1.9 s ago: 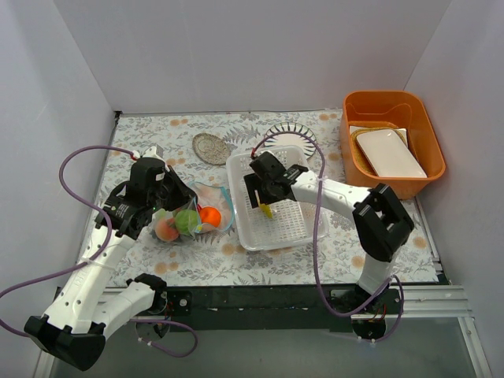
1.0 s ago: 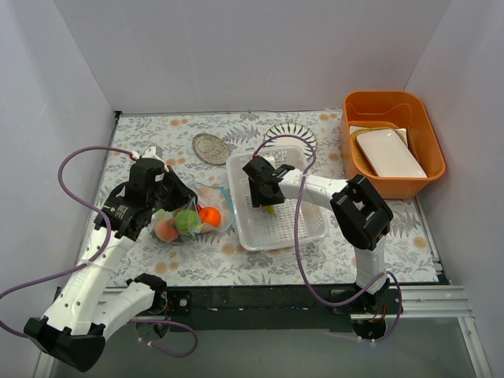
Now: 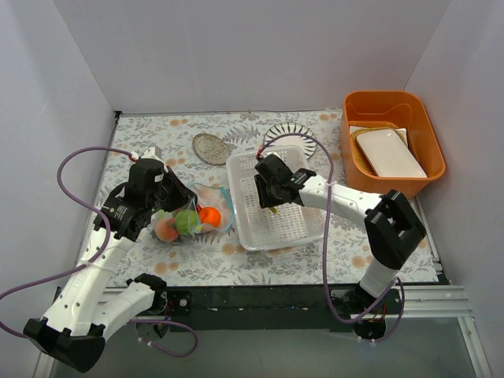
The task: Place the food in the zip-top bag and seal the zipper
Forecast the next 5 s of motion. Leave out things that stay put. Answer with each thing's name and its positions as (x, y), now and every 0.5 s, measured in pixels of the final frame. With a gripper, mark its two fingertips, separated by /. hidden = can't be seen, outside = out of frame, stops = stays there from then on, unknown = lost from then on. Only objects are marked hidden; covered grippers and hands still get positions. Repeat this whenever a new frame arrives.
yellow banana: (266, 191) (250, 191) (236, 211) (226, 219) (213, 213) (204, 205) (200, 205) (204, 204) (208, 203) stops
robot's right gripper: (262, 203)/(270, 201) (245, 207)/(252, 204) (239, 233)/(242, 229) (231, 237)/(232, 234) (214, 224)/(216, 221) (204, 214)/(208, 211) (197, 218)/(202, 214) (197, 224)/(207, 218) (205, 218)/(217, 207) (233, 213)/(237, 211) (232, 214)/(236, 212)

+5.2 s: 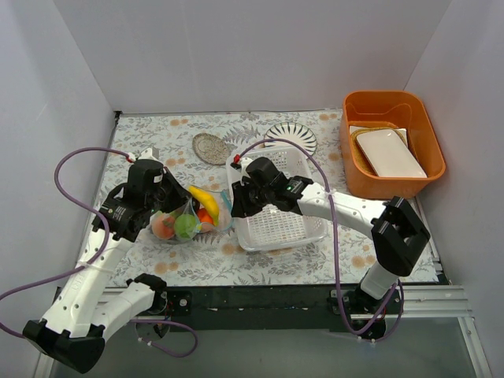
yellow banana: (207, 203) (206, 202) (205, 202) (205, 202) (207, 193) (210, 179) (216, 177) (227, 178) (230, 177) (233, 178) (234, 179)
clear zip-top bag with blue zipper: (192, 213) (191, 213) (191, 213) (191, 213) (197, 206) (206, 196) (213, 193) (226, 193) (228, 192) (230, 192) (234, 195)
white perforated plastic basket: (276, 198) (281, 198) (286, 196) (290, 194) stops
orange fruit: (206, 218) (204, 218) (204, 218) (204, 217) (209, 209) (212, 196) (218, 194) (233, 195) (237, 196) stops
green round fruit: (186, 226) (184, 226) (184, 226) (184, 225) (191, 222) (202, 217) (214, 217) (229, 218) (230, 217) (232, 217) (236, 219)
pink peach: (163, 227) (162, 227) (162, 227) (162, 227) (175, 226) (193, 224) (204, 224) (218, 224) stops
dark purple fruit: (193, 206) (192, 206) (192, 205) (191, 205) (195, 201) (199, 196) (198, 196) hidden hidden hidden (226, 201)
robot's left gripper: (188, 194)/(190, 193) (186, 194)/(187, 193) (186, 193)/(187, 192) (186, 193)/(187, 192) (191, 193)/(192, 192) (193, 178)/(194, 177) (211, 196)/(213, 196) (225, 196)/(226, 195) (234, 191)/(236, 190) (229, 193)/(238, 189) (216, 217)/(226, 211)
robot's right gripper: (231, 215)/(235, 213) (228, 214)/(231, 213) (228, 215)/(239, 211) (229, 219)/(233, 218) (226, 208)/(226, 208) (216, 177)/(216, 177) (222, 177)/(222, 177) (237, 176)/(237, 176) (241, 175)/(241, 175) (248, 174)/(248, 174) (253, 181)/(254, 181)

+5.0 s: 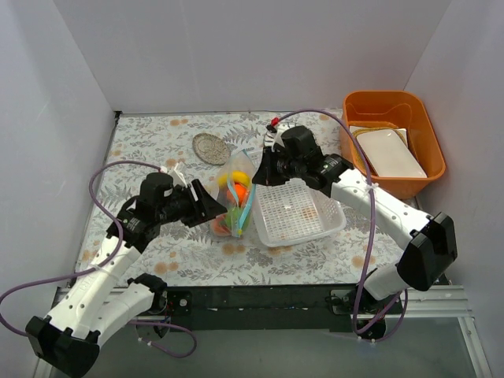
robot's left gripper: (216, 215)/(226, 209) (224, 218)/(232, 210) (232, 212)/(241, 204) (239, 213)/(247, 207) (244, 218)/(252, 213) (246, 218)/(254, 214) (247, 219)/(255, 214) (238, 224)/(249, 216) (249, 239)/(258, 229) (251, 229)/(257, 221) (256, 227)/(260, 222)
robot's right gripper: (253, 180)/(253, 180) (272, 189)/(273, 189) (264, 191)/(267, 191) (251, 191)/(263, 190) (243, 191)/(256, 189) (241, 190)/(255, 189) (249, 186)/(249, 186) (256, 184)/(256, 184) (261, 184)/(261, 184) stops

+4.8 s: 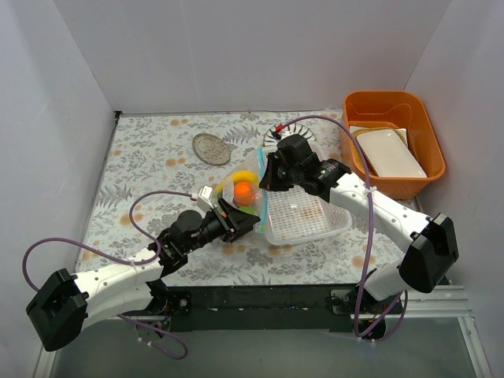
robot's right gripper: (261, 184)/(261, 184) (261, 184)/(261, 184) (261, 185)/(261, 185) (259, 186)/(259, 186) (259, 186)/(259, 186) (267, 186)/(280, 185) (260, 228)/(268, 227) (253, 229)/(260, 228) (252, 229)/(255, 228) stops

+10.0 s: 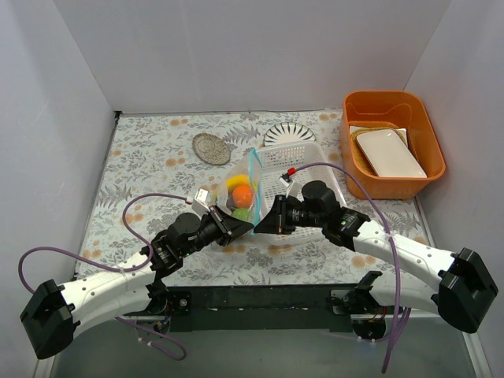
robot's left gripper: (252, 225)/(253, 224) (253, 225)/(253, 225) (253, 225)/(254, 224) (253, 225)/(254, 224) (251, 234)/(253, 231) (253, 231)/(255, 229) (255, 232)/(256, 231) (256, 232)/(256, 231) (257, 232)/(258, 232) (258, 233)/(258, 233) (256, 236)/(257, 236)
robot's right gripper: (254, 229)/(255, 229) (255, 228)/(256, 228) (257, 224)/(257, 224) (257, 224)/(257, 224) (260, 227)/(260, 228) (258, 228)/(259, 228) (258, 228)/(258, 228) (259, 226)/(260, 226) (261, 222)/(262, 222) (261, 219)/(262, 219) (263, 215)/(263, 215)

